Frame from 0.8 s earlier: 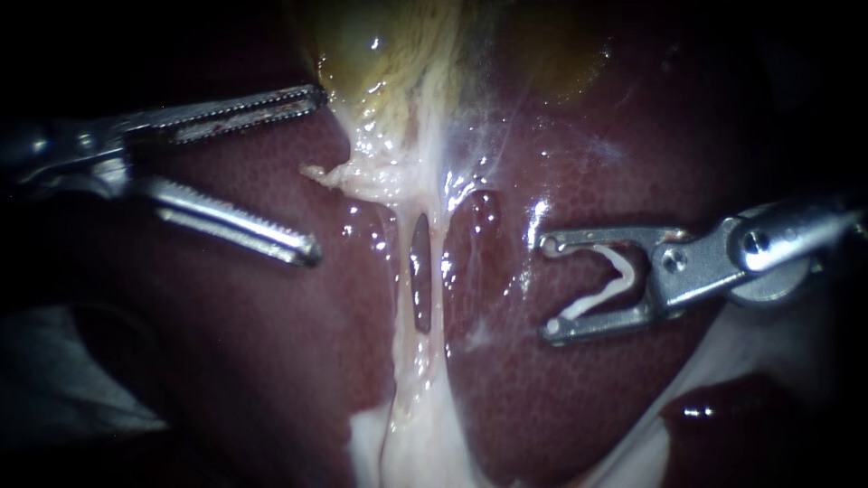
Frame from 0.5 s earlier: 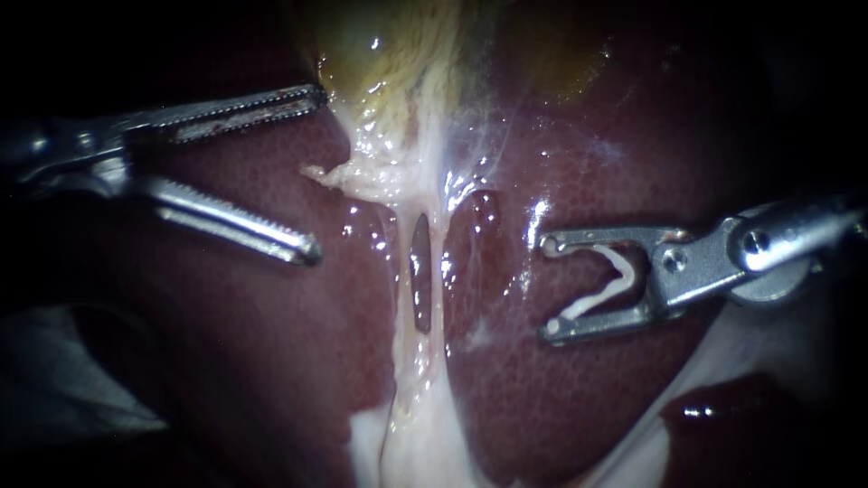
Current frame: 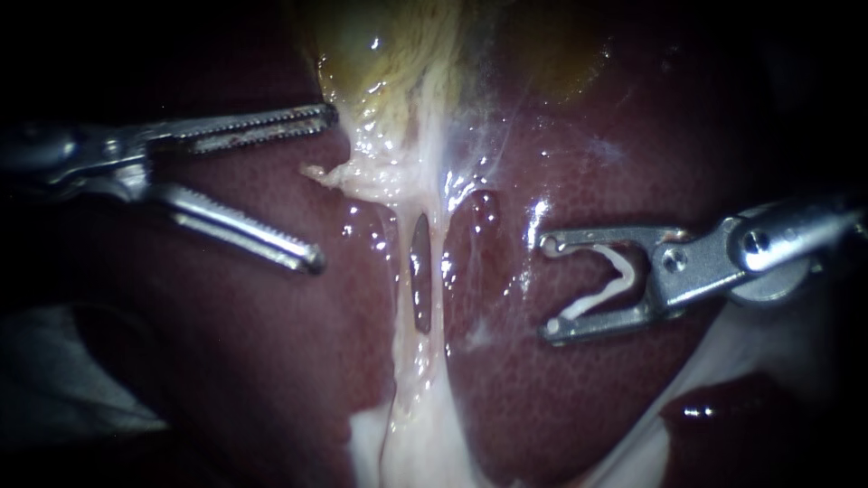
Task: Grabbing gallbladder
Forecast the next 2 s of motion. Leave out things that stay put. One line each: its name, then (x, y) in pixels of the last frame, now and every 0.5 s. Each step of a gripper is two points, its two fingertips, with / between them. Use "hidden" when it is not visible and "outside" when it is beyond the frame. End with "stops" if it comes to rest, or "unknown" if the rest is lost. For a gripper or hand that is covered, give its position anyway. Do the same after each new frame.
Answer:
left gripper: (334, 115)/(321, 263) (345, 136)/(338, 259) (360, 162)/(356, 239) (368, 182)/(368, 198) (335, 148)/(336, 168)

